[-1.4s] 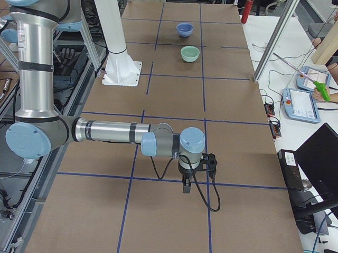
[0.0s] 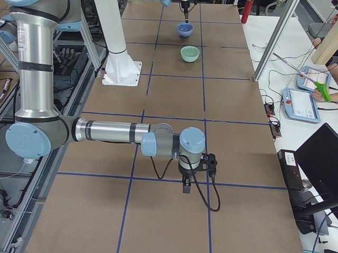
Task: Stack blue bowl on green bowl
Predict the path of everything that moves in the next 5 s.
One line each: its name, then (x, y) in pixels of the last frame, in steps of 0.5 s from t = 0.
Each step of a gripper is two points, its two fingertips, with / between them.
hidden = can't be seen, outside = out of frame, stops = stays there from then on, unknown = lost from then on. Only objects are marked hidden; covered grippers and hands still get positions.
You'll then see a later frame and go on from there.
blue bowl: (185, 30) (185, 30) (184, 30) (186, 24) (191, 10) (193, 9) (192, 16) (190, 26) (189, 36) (188, 44) (189, 47)
right gripper: (187, 23)/(187, 21) (185, 25)/(185, 24) (183, 27)/(183, 25) (183, 25)/(183, 24) outside outside (191, 12)/(191, 11) (190, 22)/(190, 21) (188, 32)/(188, 31) (188, 39)/(188, 38) (188, 41)/(188, 39)

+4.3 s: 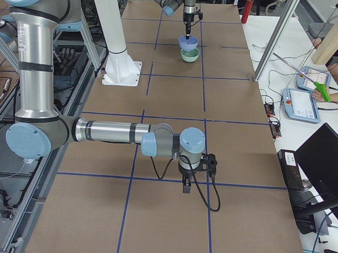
blue bowl: (188, 43) (189, 46) (190, 49) stops
right gripper: (187, 39)/(187, 38) (188, 40)/(188, 39) (189, 42)/(189, 40) (190, 40)/(190, 38) (194, 34)/(194, 32) outside outside outside outside outside outside

